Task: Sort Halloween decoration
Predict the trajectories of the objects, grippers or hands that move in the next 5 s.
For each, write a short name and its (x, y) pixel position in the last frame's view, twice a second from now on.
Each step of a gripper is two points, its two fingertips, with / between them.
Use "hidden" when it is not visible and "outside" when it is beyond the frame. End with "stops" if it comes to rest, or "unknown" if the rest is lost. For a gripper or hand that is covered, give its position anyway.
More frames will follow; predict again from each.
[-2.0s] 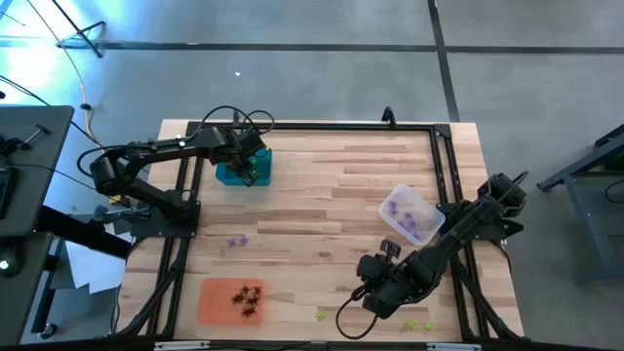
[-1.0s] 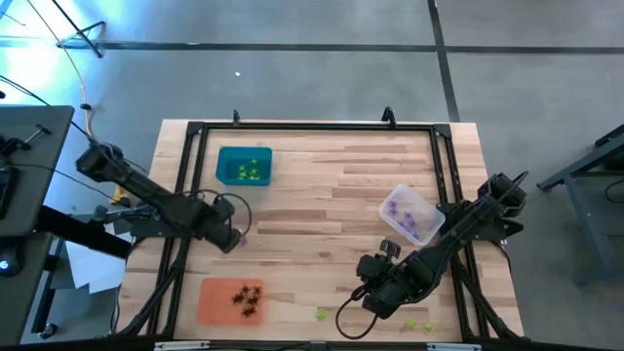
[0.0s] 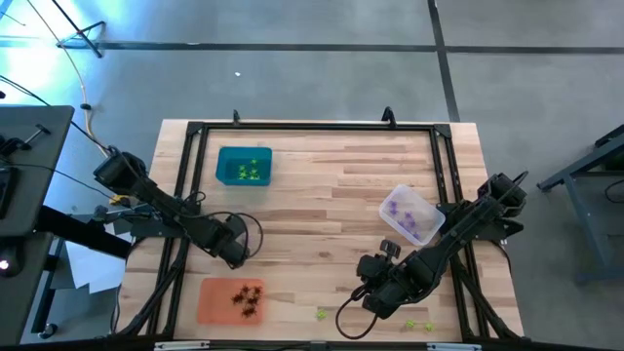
purple toy spider: hidden hidden hidden (286, 248) (291, 246) (290, 245) (290, 245) (290, 245) (291, 242) (295, 237) (297, 237)
robot's left gripper: (224, 238)/(230, 245) (228, 244)/(228, 244) (245, 246)/(245, 246) (287, 248)/(287, 248) (292, 246)/(292, 246) (293, 243)/(293, 243) (293, 244)/(293, 244) (291, 246)/(291, 246) (293, 242)/(293, 242) (299, 237)/(299, 237) (300, 239)/(300, 239)
robot's right gripper: (364, 280)/(367, 270) (364, 280)/(367, 270) (363, 280)/(367, 270) (363, 280)/(367, 270) (351, 273)/(355, 263) (334, 268)/(340, 259) (330, 257)/(336, 250) (318, 257)/(323, 249) (309, 244)/(313, 234) (302, 239)/(306, 228) (300, 237)/(304, 226)

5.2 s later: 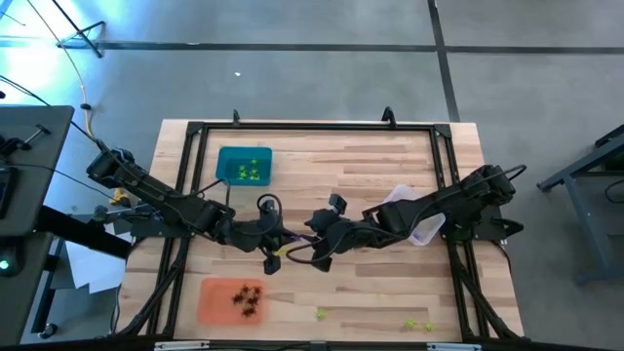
purple toy spider: (297, 237) (299, 232) (301, 234) (302, 235) hidden hidden hidden hidden (412, 225) stops
robot's left gripper: (299, 239)/(299, 239) (302, 233)/(302, 233) (305, 237)/(305, 237) (305, 237)/(305, 238) (303, 231)/(304, 242) (295, 235)/(295, 245) (293, 241)/(294, 250) (293, 239)/(295, 247) (286, 231)/(289, 238) stops
robot's right gripper: (302, 236)/(305, 225) (303, 241)/(307, 230) (301, 238)/(304, 227) (302, 235)/(302, 235) (307, 231)/(307, 231) (398, 214)/(398, 214) (415, 218)/(416, 217) (411, 234)/(419, 228) (398, 304)/(402, 299) (403, 323)/(407, 315) (410, 324)/(414, 316)

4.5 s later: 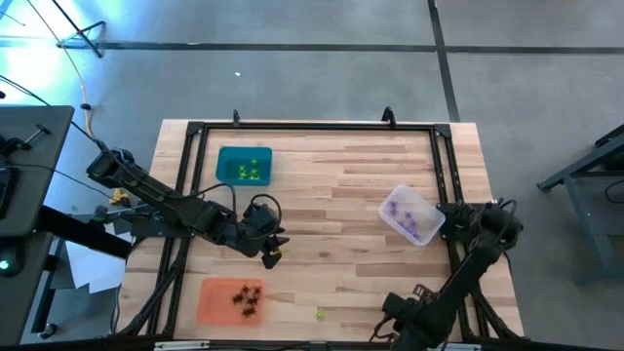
robot's left gripper: (285, 232)/(289, 239) (285, 232)/(289, 240) (285, 232)/(289, 240) (286, 233)/(290, 240) (303, 248)/(304, 257) (311, 245)/(312, 255) (313, 225)/(316, 235) (318, 223)/(320, 233) (319, 219)/(321, 229) (320, 222)/(320, 222) (307, 209)/(307, 209)
robot's right gripper: (403, 323)/(407, 315) (410, 324)/(414, 316) (412, 319)/(412, 318) (401, 310)/(401, 310) (356, 267)/(356, 267) (326, 241)/(326, 241) (320, 220)/(320, 220) (318, 222)/(318, 222) (315, 223)/(315, 223) (315, 226)/(315, 226) (321, 225)/(325, 215)

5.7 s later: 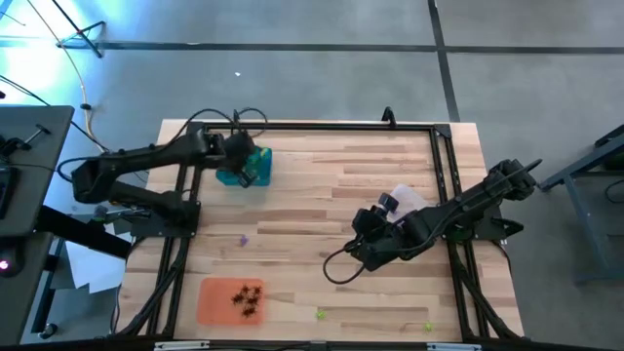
green toy spider: (428, 327) (428, 327) (428, 327) hidden hidden hidden hidden hidden hidden hidden (335, 223)
robot's left gripper: (242, 163)/(242, 163) (240, 158)/(243, 161) (275, 183)/(277, 188) (294, 222)/(293, 228) (293, 227)/(292, 233) (292, 228)/(292, 234) (292, 228)/(292, 234) (292, 228)/(292, 234) (292, 228)/(292, 234) (291, 227)/(291, 233) (317, 222)/(317, 229)
robot's right gripper: (353, 225)/(359, 215) (354, 225)/(359, 215) (371, 251)/(377, 242) (414, 302)/(424, 296) (424, 332)/(434, 326) (424, 332)/(434, 327) (425, 334)/(434, 327) (424, 330)/(428, 327) (425, 325)/(425, 325) (401, 280)/(401, 280) (347, 230)/(347, 230)

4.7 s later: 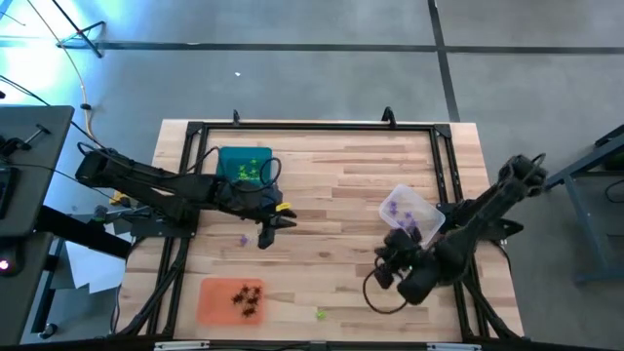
robot's left gripper: (296, 218)/(296, 225) (327, 222)/(326, 229) (331, 221)/(331, 228) (332, 226)/(330, 238) (333, 226)/(331, 234) (332, 228)/(332, 228) (322, 206)/(322, 206) (241, 153)/(241, 153) (247, 166)/(247, 166) (260, 171)/(260, 171) (258, 163)/(262, 168)
robot's right gripper: (376, 251)/(376, 251) (336, 225)/(336, 225) (330, 225)/(330, 225) (328, 225)/(328, 225) (327, 223)/(327, 223) (327, 223)/(327, 223) (339, 225)/(341, 216) (376, 230)/(380, 223) stops

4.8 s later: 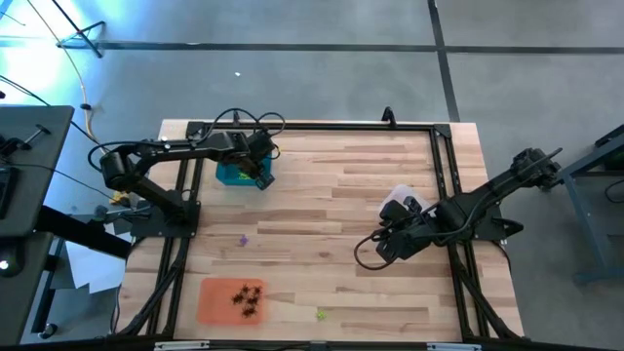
purple toy spider: (244, 240) (244, 240) (244, 240) hidden hidden hidden hidden hidden hidden (313, 217) (317, 212)
robot's left gripper: (259, 169)/(260, 171) (257, 160)/(264, 167) (267, 195)/(273, 201) (252, 238)/(260, 244) (238, 233)/(247, 240) (239, 232)/(248, 239) (246, 237)/(246, 237) (254, 237)/(254, 237) (283, 216)/(283, 216) (315, 215)/(316, 215) (318, 212)/(318, 212)
robot's right gripper: (376, 232)/(380, 225) (376, 232)/(380, 225) (376, 232)/(380, 225) (376, 232)/(380, 225) (376, 232)/(380, 225) (376, 232)/(380, 225) (376, 232)/(380, 225) (376, 232)/(380, 225) (375, 232)/(380, 225) (377, 233)/(379, 223) (364, 228)/(368, 221)

